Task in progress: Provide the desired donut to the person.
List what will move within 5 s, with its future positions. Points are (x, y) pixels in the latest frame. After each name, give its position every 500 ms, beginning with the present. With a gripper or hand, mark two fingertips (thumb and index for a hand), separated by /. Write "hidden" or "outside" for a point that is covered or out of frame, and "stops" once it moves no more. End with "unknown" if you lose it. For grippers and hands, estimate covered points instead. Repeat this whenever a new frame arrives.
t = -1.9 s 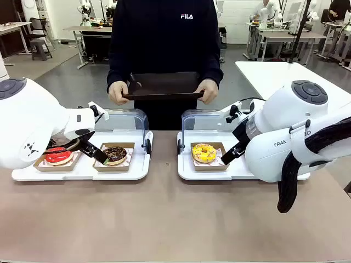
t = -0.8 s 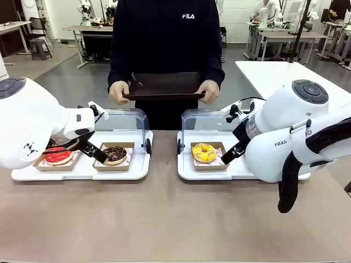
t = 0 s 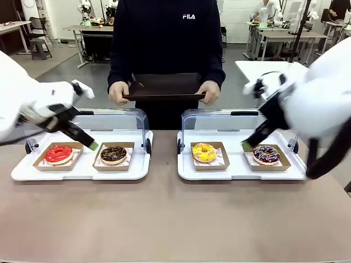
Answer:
hand on the left: (127, 94)/(127, 101) (126, 94)/(127, 101) (126, 94)/(127, 101) (127, 94)/(127, 101) (126, 92)/(126, 100) (126, 91)/(126, 99) (123, 89)/(124, 97) (126, 92)/(125, 98) (126, 90)/(125, 96) (122, 86)/(121, 93) (124, 87)/(123, 94)
hand on the right: (196, 93)/(200, 100) (196, 93)/(200, 100) (196, 93)/(200, 100) (196, 93)/(200, 100) (195, 92)/(199, 99) (195, 91)/(199, 99) (199, 91)/(203, 96) (204, 89)/(209, 92) (240, 92)/(252, 98) (264, 100)/(276, 110) (263, 100)/(276, 110)
robot's left gripper: (96, 148)/(80, 137) (37, 134)/(27, 123) (8, 124)/outside outside outside stops
robot's right gripper: (259, 132)/(244, 146) (298, 111)/(290, 126) (304, 106)/(298, 120) (300, 103)/(295, 117) (296, 103)/(291, 118) (298, 104)/(292, 119) stops

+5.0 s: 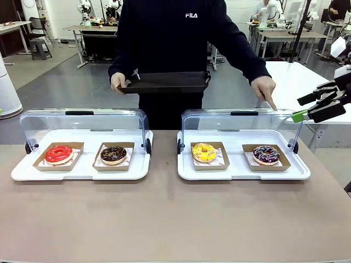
dark brown serving tray: (166, 83) (176, 84) (171, 83) (168, 83) (167, 83) (166, 84) stops
hand on the left: (124, 87)/(123, 94) (135, 88)/(134, 94) (128, 85)/(128, 92) (125, 84)/(124, 91) (124, 84)/(123, 91) (123, 85)/(122, 92) stops
robot's right gripper: (299, 103)/(293, 118) (299, 103)/(293, 118) (299, 103)/(293, 118) (293, 112)/(288, 129) (286, 132)/(287, 154) (277, 157)/(281, 178) (282, 159)/(287, 180) (282, 155)/(286, 175) (281, 157)/(285, 176) (284, 159)/(287, 173) (283, 166)/(284, 170)

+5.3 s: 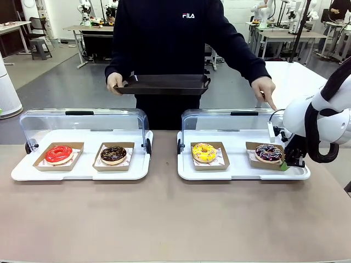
chocolate donut with white drizzle in cardboard box: (267, 156) (272, 148) (278, 141) (284, 128) (288, 114) (287, 114) (287, 113) (287, 113) (284, 112) (268, 104) (252, 97)
dark brown serving tray: (163, 85) (163, 85) (162, 86) (161, 86) (161, 86) (162, 86) (164, 87) (164, 95) (166, 105) stops
hand on the left: (121, 87)/(120, 94) (119, 87)/(119, 94) (118, 87)/(117, 94) (118, 87)/(117, 94) (118, 88)/(117, 95) (120, 86)/(118, 94) (120, 81)/(116, 91) (112, 87)/(108, 96) (110, 94)/(112, 106) stops
hand on the right: (262, 101)/(276, 110) (241, 92)/(250, 103) (220, 84)/(223, 96) (206, 82)/(206, 93) (202, 87)/(205, 95) (203, 87)/(206, 95) (209, 85)/(211, 94) (218, 88)/(222, 98) (222, 100)/(220, 109) stops
robot's right gripper: (284, 168)/(284, 168) (286, 166)/(286, 166) (294, 156)/(294, 156) (314, 140)/(314, 140) (318, 125)/(318, 125) (320, 127)/(320, 127) (320, 127)/(320, 127) (320, 127)/(320, 127) (320, 127)/(320, 127) (320, 127)/(320, 127) (314, 123)/(314, 123)

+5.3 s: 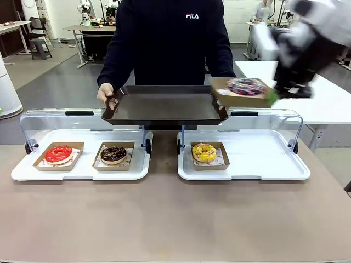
chocolate donut with white drizzle in cardboard box: (243, 92) (189, 91) (185, 90) (190, 97) (191, 100) (191, 100) (191, 100) (190, 95) (187, 87) (185, 84) (184, 83)
dark brown serving tray: (165, 106) (165, 106) (165, 106) (165, 106) (165, 106) (165, 106) (165, 106) (164, 100) (164, 91) (163, 87) (163, 87)
hand on the left: (110, 95)/(112, 107) (110, 95)/(112, 107) (110, 95)/(112, 107) (110, 95)/(112, 107) (110, 95)/(112, 107) (110, 95)/(112, 107) (111, 95)/(112, 107) (110, 89)/(112, 101) (115, 82)/(117, 92) (118, 80)/(118, 88) (119, 81)/(117, 88)
hand on the right: (222, 101)/(220, 110) (222, 101)/(220, 110) (222, 101)/(220, 110) (222, 101)/(220, 110) (222, 101)/(220, 110) (223, 100)/(221, 109) (223, 99)/(221, 109) (222, 95)/(221, 105) (213, 86)/(215, 96) (207, 84)/(211, 93) (205, 86)/(210, 94)
robot's right gripper: (264, 101)/(264, 101) (206, 99)/(206, 99) (200, 101)/(200, 101) (206, 105)/(206, 109) (207, 95)/(208, 112) (206, 92)/(209, 111) (206, 92)/(209, 112) (206, 91)/(209, 112) (206, 91)/(209, 111) (258, 85)/(261, 106) (315, 92)/(316, 110)

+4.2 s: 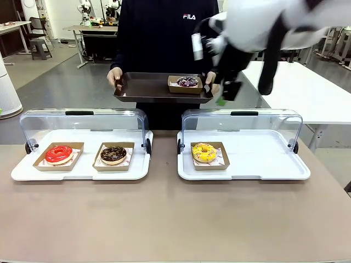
hand on the left: (118, 79)/(119, 88) (118, 80)/(117, 88) (119, 82)/(116, 88) (120, 83)/(115, 88) (120, 84)/(116, 89) (121, 85)/(116, 89) (124, 85)/(119, 88) (131, 84)/(126, 87) (128, 84)/(122, 87) (119, 83)/(114, 87) (118, 83)/(113, 87)
hand on the right: (208, 83)/(212, 93) (206, 85)/(211, 94) (205, 87)/(209, 95) (203, 88)/(208, 95) (203, 88)/(208, 95) (205, 90)/(210, 100) (208, 94)/(213, 109) (206, 96)/(210, 112) (206, 97)/(210, 112) stops
robot's right gripper: (214, 85)/(217, 106) (291, 89)/(293, 110) (311, 91)/(311, 109) (303, 88)/(305, 105) (302, 85)/(304, 103) (302, 85)/(305, 103) (303, 86)/(305, 103) (303, 86)/(305, 103) (303, 86)/(305, 104) (293, 87)/(296, 105) (230, 120)/(227, 139)

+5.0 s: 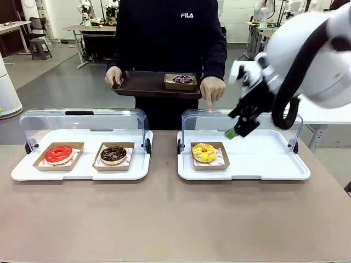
yellow donut in cardboard box: (209, 156) (209, 156) (209, 156) (209, 156) (209, 156) (209, 155) (209, 153) (212, 145) (215, 136) (218, 126) (219, 125)
hand on the right: (203, 98)/(210, 112) (203, 98)/(210, 112) (203, 98)/(210, 111) (203, 98)/(210, 111) (203, 98)/(210, 111) (203, 98)/(210, 111) (203, 98)/(210, 111) (204, 94)/(208, 107) (206, 90)/(207, 103) (208, 86)/(206, 98) (205, 86)/(206, 95)
robot's right gripper: (230, 120)/(227, 139) (222, 147)/(221, 166) (220, 143)/(219, 162) (221, 151)/(221, 170) (220, 154)/(221, 170) (222, 160)/(223, 169) (222, 164)/(222, 166) (221, 162)/(221, 162) (235, 166)/(235, 166) (241, 141)/(241, 142) (241, 142)/(241, 142)

